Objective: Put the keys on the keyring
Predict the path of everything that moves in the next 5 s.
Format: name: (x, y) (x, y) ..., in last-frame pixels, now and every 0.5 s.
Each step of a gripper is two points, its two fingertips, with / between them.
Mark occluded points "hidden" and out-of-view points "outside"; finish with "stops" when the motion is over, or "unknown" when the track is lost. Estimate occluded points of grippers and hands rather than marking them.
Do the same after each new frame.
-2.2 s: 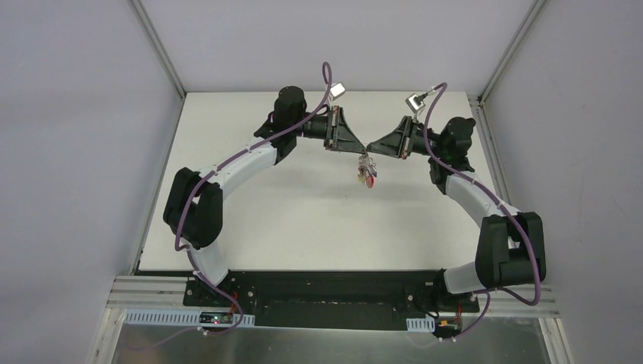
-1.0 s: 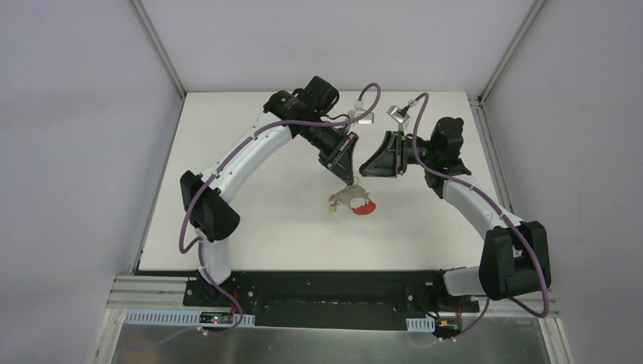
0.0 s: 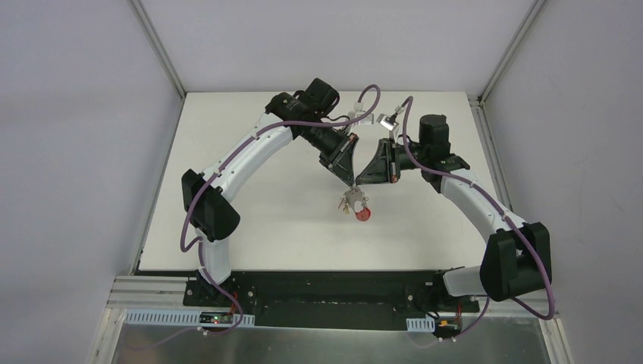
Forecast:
keyring with red grip and tagged keys: (356, 203) (350, 183) (359, 182) (354, 192) (349, 200) (348, 202) (349, 201) (351, 195) (351, 180) (355, 178) (350, 188)
robot's left gripper: (355, 182)/(356, 182) (355, 162)/(357, 162) (362, 151)/(362, 151) (357, 156)/(357, 156) (351, 180)/(352, 180) (351, 181)/(351, 181) (352, 180)/(352, 180) (350, 174)/(352, 175) (356, 158)/(357, 157) (358, 153)/(358, 153) (352, 169)/(352, 169)
robot's right gripper: (355, 181)/(355, 181) (356, 161)/(356, 161) (360, 151)/(360, 151) (361, 155)/(361, 154) (355, 170)/(355, 169) (352, 175)/(351, 174) (350, 178)/(350, 178) (351, 173)/(351, 173) (356, 156)/(356, 156) (357, 151)/(357, 151) (355, 167)/(355, 166)

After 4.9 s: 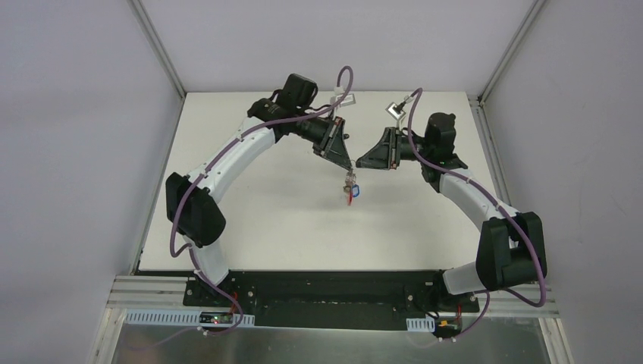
keyring with red grip and tagged keys: (351, 186) (348, 203) (347, 206) (347, 207) (347, 192) (345, 187) (349, 187) (350, 186) (350, 186) (352, 185) (350, 192)
robot's left gripper: (353, 165)/(354, 165) (349, 187)/(349, 187) (348, 187)/(349, 187) (348, 187)/(348, 187) (341, 170)/(344, 170) (347, 161)/(349, 161) (352, 161)/(352, 161) (352, 162)/(353, 162) (354, 162)/(355, 162) (355, 162)/(355, 162) (351, 170)/(351, 170)
robot's right gripper: (356, 164)/(356, 163) (351, 175)/(351, 174) (349, 182)/(348, 182) (348, 186)/(348, 186) (349, 172)/(349, 172) (352, 164)/(352, 164) (352, 165)/(352, 165) (354, 163)/(354, 163) stops

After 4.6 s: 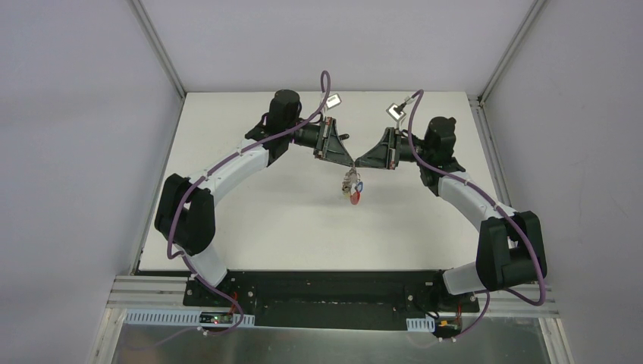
keyring with red grip and tagged keys: (353, 185) (349, 195) (333, 205) (317, 213) (309, 207) (306, 209) (306, 210) (307, 210) (307, 211) (307, 210) (315, 201)
key with black tag: (342, 141) (342, 141) (342, 141) (342, 141) hidden (342, 141) (341, 141) (340, 142) (340, 142) (343, 141) (353, 149)
robot's left gripper: (355, 162)/(355, 162) (348, 174)/(348, 174) (336, 185)/(336, 185) (317, 193)/(317, 193) (307, 190)/(307, 190) (304, 193)/(304, 194) (305, 194)/(305, 195) (305, 195)/(306, 196) (305, 195)/(305, 196) (307, 193)/(307, 194) (315, 181)/(315, 181)
robot's right gripper: (355, 162)/(355, 162) (359, 159)/(359, 159) (356, 152)/(360, 150) (341, 150)/(350, 148) (332, 151)/(343, 149) (334, 140)/(344, 138) (336, 138)/(342, 137) (338, 138)/(340, 137) (340, 139)/(341, 139) (347, 141)/(347, 141) (354, 142)/(354, 142)

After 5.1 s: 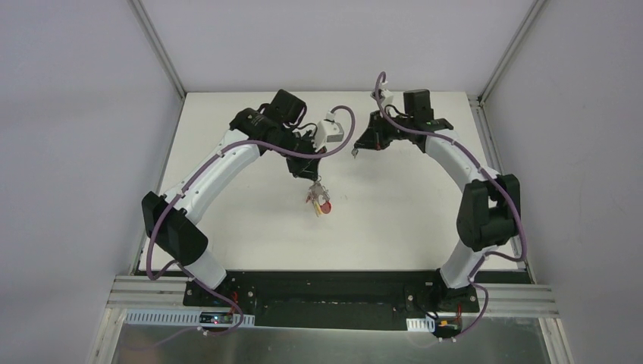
keyring with red grip and tagged keys: (318, 197) (326, 192) (331, 195) stops
key with black tag: (355, 152) (349, 172) (340, 178) (337, 178) stops
robot's left gripper: (318, 178)/(319, 178) (327, 171)/(327, 171) (332, 173)/(332, 174) stops
robot's right gripper: (354, 145)/(354, 145) (351, 160)/(351, 160) (340, 170)/(340, 170) (337, 169)/(337, 169) stops

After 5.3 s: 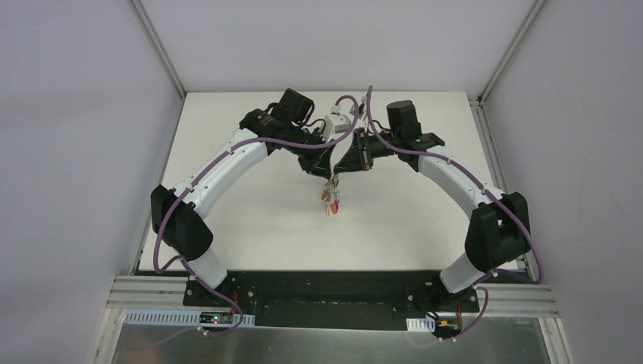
robot's right gripper: (334, 170)/(334, 170) (334, 170)/(334, 170) (334, 170)/(334, 170) (334, 171)/(334, 171) (335, 172)/(335, 172) (335, 172)/(335, 172) (335, 172)/(335, 172) (334, 172)/(334, 172) (334, 173)/(334, 173) (335, 170)/(335, 170) (349, 158)/(349, 158)

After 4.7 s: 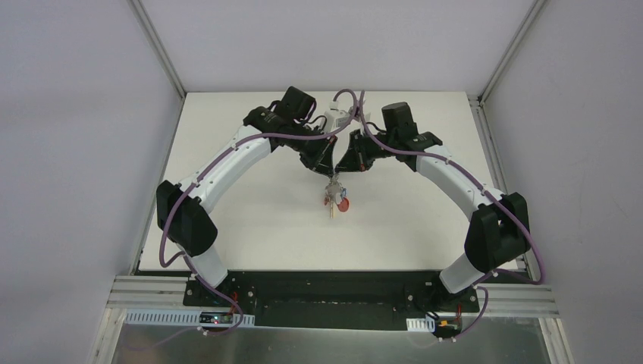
keyring with red grip and tagged keys: (337, 196) (329, 189) stops
robot's right gripper: (336, 169)/(336, 169) (348, 158)/(348, 158) (339, 162)/(339, 162) (335, 164)/(335, 164) stops

